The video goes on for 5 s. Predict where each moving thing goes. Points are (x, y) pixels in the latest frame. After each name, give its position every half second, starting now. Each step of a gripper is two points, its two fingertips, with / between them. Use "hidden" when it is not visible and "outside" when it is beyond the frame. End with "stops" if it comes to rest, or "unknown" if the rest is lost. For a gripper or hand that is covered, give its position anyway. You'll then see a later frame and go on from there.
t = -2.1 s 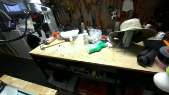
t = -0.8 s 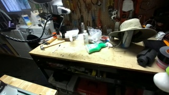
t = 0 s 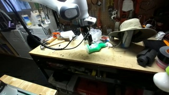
green spray bottle: (97, 47) (97, 47) (97, 47) (97, 47) (97, 47) (97, 47) (95, 47) (92, 49) stops
gripper: (90, 45)/(86, 41) (92, 45)/(87, 41) (95, 46)/(90, 43) (99, 46)/(93, 43) (101, 46)/(95, 43) (103, 46)/(97, 43) (100, 48)/(95, 44) (96, 50)/(92, 45) (94, 47)/(91, 43) (95, 47)/(92, 42) (96, 47)/(93, 42)

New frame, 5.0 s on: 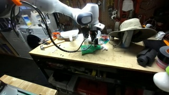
green spray bottle: (92, 49) (92, 49) (92, 49) (88, 50) (83, 51) (78, 52) stops
gripper: (96, 47)/(93, 42) (96, 49)/(93, 44) (96, 50)/(94, 45) (92, 52)/(90, 48) (87, 54)/(85, 49) (83, 55)/(80, 50) (84, 55)/(82, 50) (85, 54)/(84, 49) (85, 55)/(86, 49) (88, 54)/(89, 48) (89, 55)/(90, 50)

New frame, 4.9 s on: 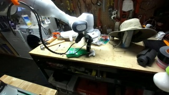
green spray bottle: (78, 53) (78, 52) (82, 51) (85, 49) (88, 47) (89, 46) (90, 45) (90, 45) (87, 43) (83, 38) (82, 38)
gripper: (89, 54)/(90, 49) (90, 54)/(91, 50) (91, 53)/(92, 51) (96, 49)/(96, 47) (99, 42)/(98, 40) (97, 38)/(96, 36) (96, 35)/(94, 33) (94, 34)/(92, 32) (88, 32)/(86, 31) (82, 27)/(80, 26) (81, 27)/(78, 26)

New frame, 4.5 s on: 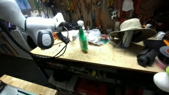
green spray bottle: (83, 38) (82, 38) (81, 38) (80, 37) (81, 35) (81, 36) (82, 37) stops
gripper: (82, 27)/(79, 26) (81, 27)/(78, 26) (79, 30)/(77, 29) (78, 27)/(76, 26) (80, 24)/(77, 24) (80, 26)/(78, 26) (82, 26)/(79, 26) (82, 26)/(79, 26) (82, 26)/(79, 26) (83, 27)/(78, 27) (83, 28)/(78, 28)

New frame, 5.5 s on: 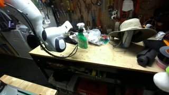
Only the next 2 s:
gripper: (83, 29)/(78, 29) (83, 32)/(77, 32) (80, 36)/(73, 36) (76, 37)/(69, 37) (67, 42)/(60, 41)

